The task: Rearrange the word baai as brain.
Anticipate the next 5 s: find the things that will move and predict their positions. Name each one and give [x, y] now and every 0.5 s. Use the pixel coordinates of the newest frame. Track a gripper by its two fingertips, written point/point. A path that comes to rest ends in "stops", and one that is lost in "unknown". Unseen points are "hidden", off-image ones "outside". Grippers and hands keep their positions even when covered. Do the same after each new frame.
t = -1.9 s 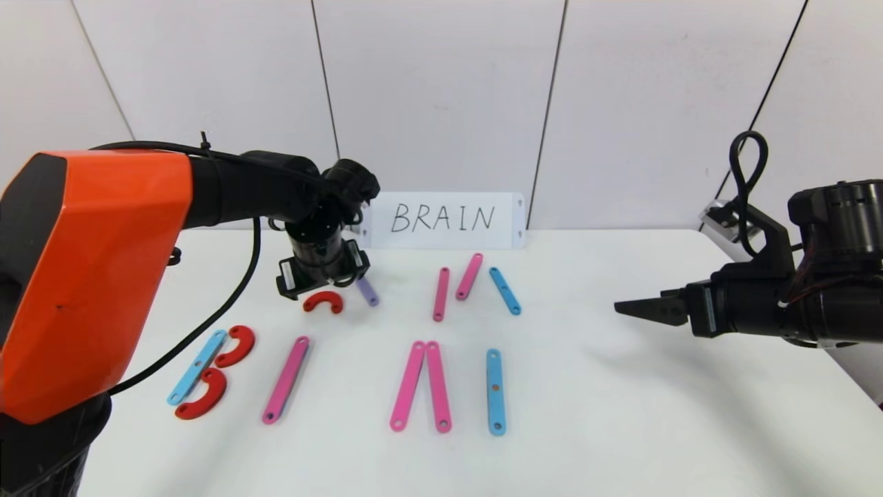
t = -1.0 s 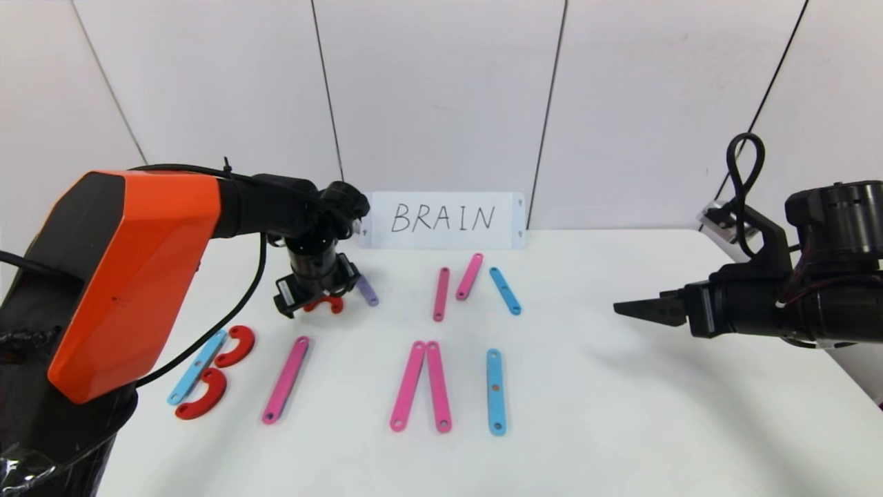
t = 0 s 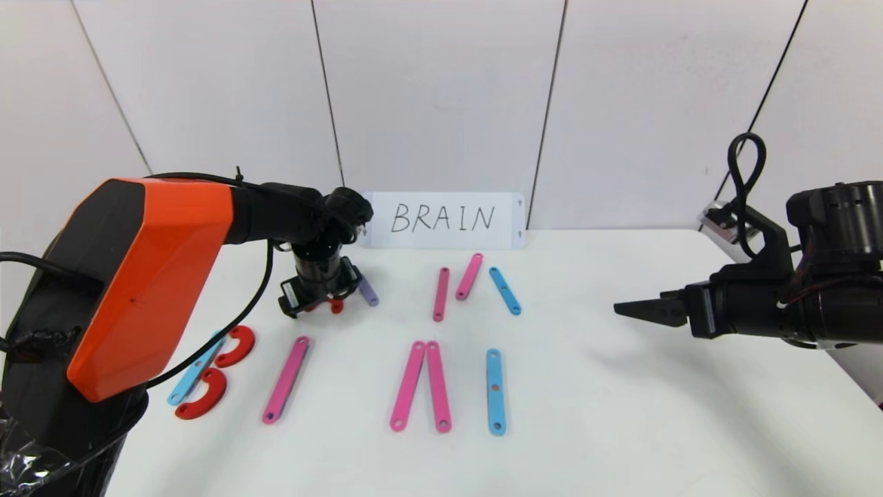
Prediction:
red curved piece: [323, 300] [324, 302] [324, 304] [323, 302] [328, 298] [330, 310] [330, 329] [330, 347] stops
robot's left gripper: [299, 312]/[348, 290] [314, 307]/[335, 298] [321, 305]/[328, 301] [319, 299]/[327, 297] [326, 294]/[335, 293] [329, 317]/[337, 318] [330, 337]/[337, 341] [334, 349]/[340, 354] [331, 356]/[338, 360] stops

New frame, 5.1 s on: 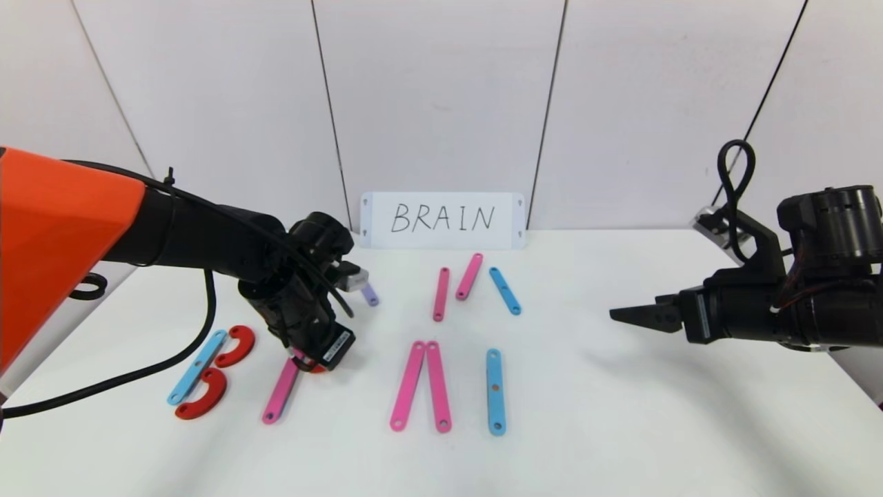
purple strip: [366, 289] [366, 289] [366, 289] [366, 289] [366, 289] [366, 289] [366, 289] [361, 290] [356, 287] [352, 284] [341, 292]
robot's left gripper: [327, 353]/[334, 358] [328, 353]/[335, 358] [318, 344]/[347, 363] [317, 321]/[366, 346] [317, 293]/[374, 296] [318, 288]/[372, 283] [324, 289]/[377, 283] [337, 291]/[369, 287] [350, 291]/[357, 290] [348, 289]/[356, 288] [336, 280]/[344, 278]

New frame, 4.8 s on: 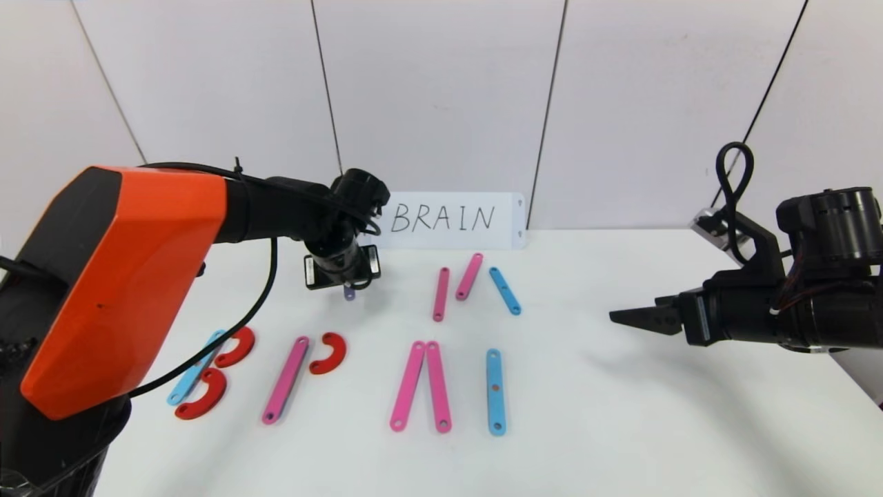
purple strip: [349, 282] [330, 307] [311, 345] [302, 390] [307, 403] [310, 401] stops
robot's left gripper: [344, 278]/[352, 277] [321, 297]/[330, 294] [307, 343]/[317, 340] [295, 389]/[306, 386] [303, 399]/[313, 395] [306, 397]/[315, 393] [298, 402]/[321, 393] [279, 405]/[347, 379] [282, 396]/[355, 368] [290, 360]/[366, 352] [270, 288]/[332, 294]

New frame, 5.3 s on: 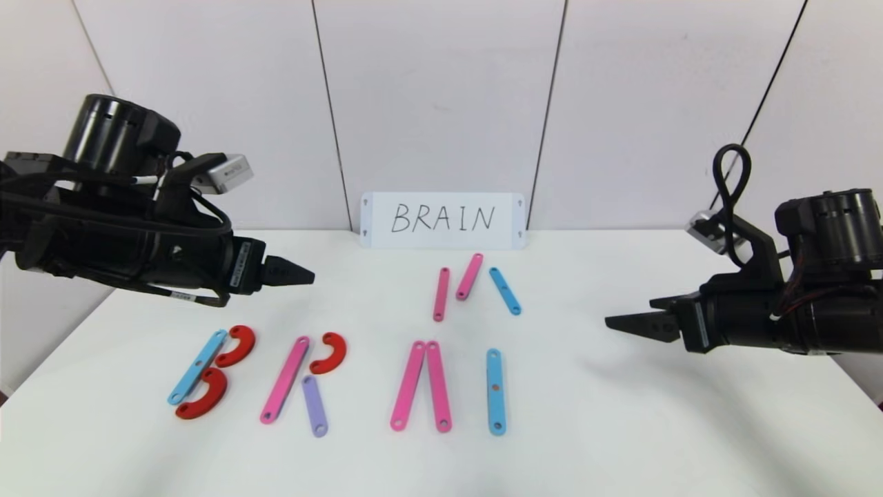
robot's left gripper: [247, 267]/[305, 276] [233, 240]/[292, 246] [233, 235]/[292, 241] [238, 238]/[296, 243] [237, 238]/[295, 243] [237, 239]/[295, 243] [239, 241]/[296, 245] [243, 243]/[300, 248] stops
robot's right gripper: [615, 319]/[658, 304] [609, 318]/[652, 299] [567, 289]/[622, 275] [506, 272]/[560, 262] [466, 263]/[518, 258] [447, 272]/[496, 265] [444, 271]/[492, 267] [447, 273]/[494, 271] [454, 273]/[501, 271] [459, 272]/[506, 269] [463, 273]/[510, 269]

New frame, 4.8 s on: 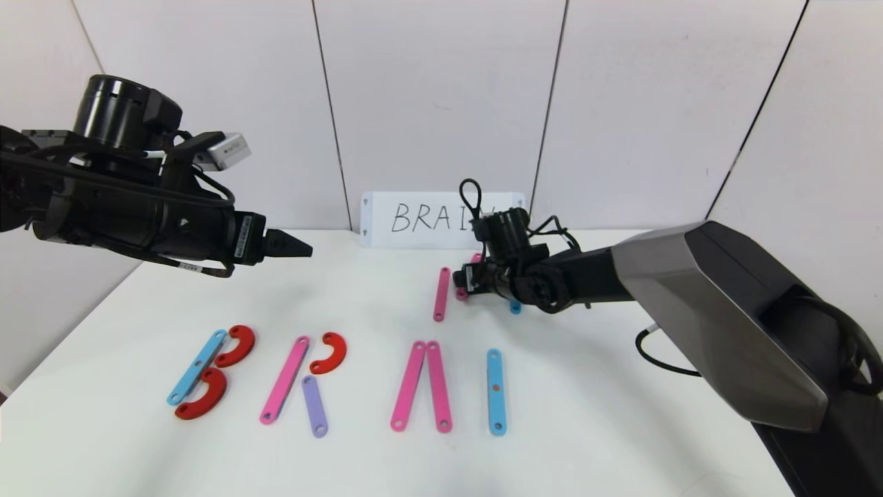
pink strip: [469, 276] [470, 276] [477, 277] [485, 272] [497, 272] [539, 310] [547, 334] [547, 354] [547, 367] stops
robot's right gripper: [462, 273]/[509, 268] [461, 275]/[504, 270] [475, 275]/[487, 274] [478, 274]/[485, 273] [495, 265]/[503, 264] [539, 302]/[548, 302] [549, 347]/[559, 348] [546, 355]/[556, 355] [542, 361]/[555, 361] [523, 358]/[577, 359] [516, 340]/[581, 342]

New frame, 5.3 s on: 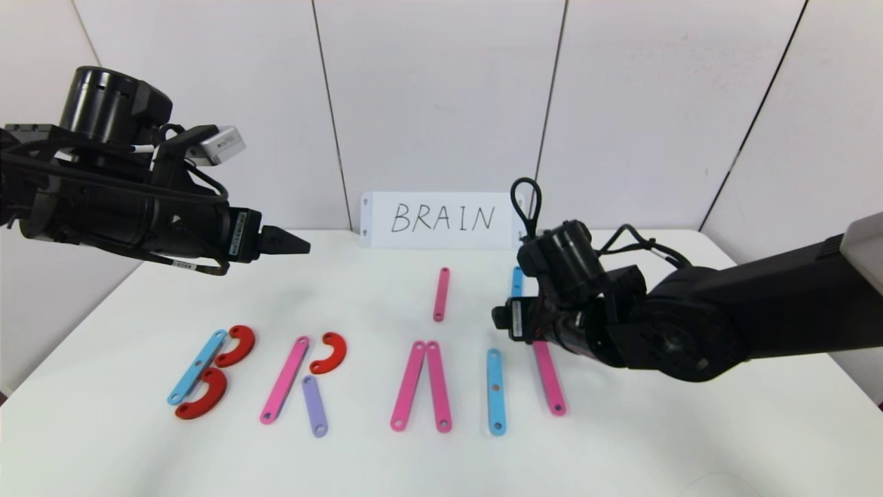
blue strip: [517, 290] [517, 290] [517, 290] [516, 290] [512, 290] [514, 289] [524, 280] [551, 311] [573, 339] [579, 353] [578, 356]
robot's right gripper: [502, 310]/[566, 309] [480, 271]/[538, 269] [491, 278]/[544, 279] [495, 285]/[540, 286] [513, 287]/[521, 287] [515, 287]/[522, 287] [525, 276]/[532, 276] [555, 308]/[562, 307] [579, 343]/[586, 341] [579, 356]/[586, 353] [580, 360]/[587, 357]

